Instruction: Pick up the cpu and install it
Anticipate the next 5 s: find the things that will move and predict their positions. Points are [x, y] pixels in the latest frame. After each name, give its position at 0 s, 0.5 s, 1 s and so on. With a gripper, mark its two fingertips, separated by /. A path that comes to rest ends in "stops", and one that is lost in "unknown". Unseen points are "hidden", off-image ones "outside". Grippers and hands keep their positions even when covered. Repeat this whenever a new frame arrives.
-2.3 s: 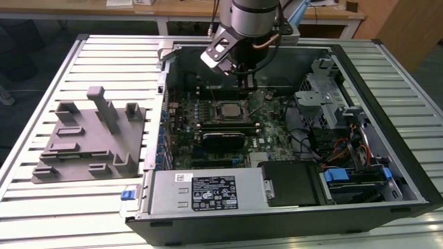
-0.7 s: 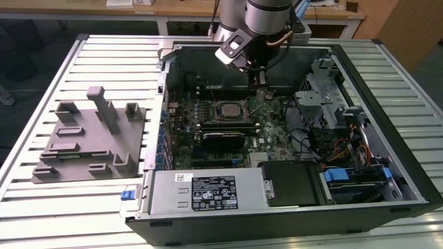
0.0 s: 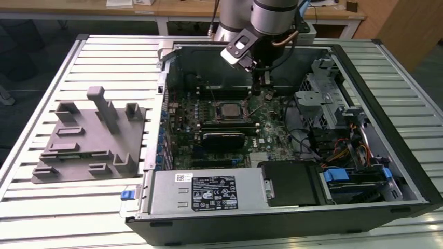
gripper: [255, 97]/[255, 97] [256, 97]/[256, 97] [259, 97]/[259, 97] [260, 97]/[260, 97] [262, 97]/[262, 97] [263, 97]/[263, 97] stops

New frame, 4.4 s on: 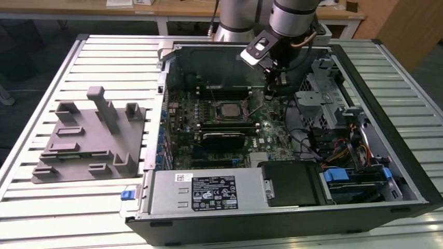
gripper: [267, 97]/[267, 97] [266, 98]/[266, 98] [266, 99]/[266, 99] [265, 100]/[265, 100] [265, 100]/[265, 100] [264, 100]/[264, 100] [262, 100]/[262, 100] [261, 100]/[261, 100] [259, 100]/[259, 100] stops

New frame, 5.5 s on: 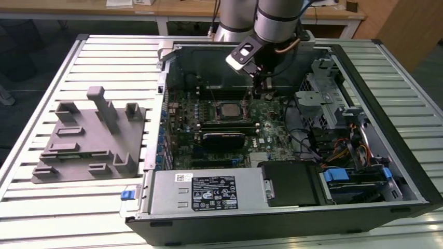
metal CPU socket load plate: [244, 102] [244, 102] [244, 102] [244, 102] [237, 105] [230, 109] stops
gripper: [255, 101]/[255, 100] [253, 101]/[253, 101] [252, 101]/[252, 101] [250, 101]/[250, 101] [249, 101]/[249, 101] [247, 101]/[247, 101] [245, 102]/[245, 102] [242, 102]/[242, 102] [239, 102]/[239, 102] [235, 102]/[235, 102] [233, 104]/[233, 104]

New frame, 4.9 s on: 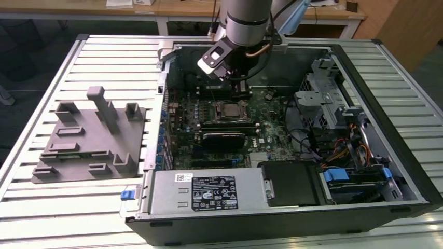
gripper: [234, 103]/[234, 103] [232, 105]/[232, 105] [230, 106]/[230, 106] [228, 107]/[228, 106] [226, 107]/[226, 107] [224, 108]/[224, 108] [223, 109]/[223, 109] [222, 110]/[222, 110] stops

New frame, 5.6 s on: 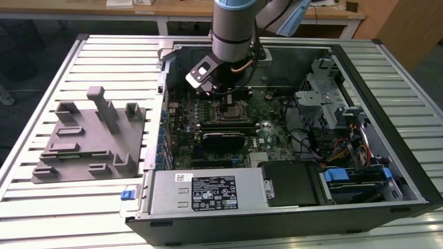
gripper: [224, 113]/[224, 112] [224, 112]/[224, 112] [224, 110]/[224, 110] [225, 110]/[225, 109] [226, 110]/[226, 109] [227, 110]/[227, 109] [228, 110]/[228, 109] [228, 110]/[228, 109] [228, 109]/[228, 108] [228, 107]/[228, 106] [229, 104]/[229, 103]

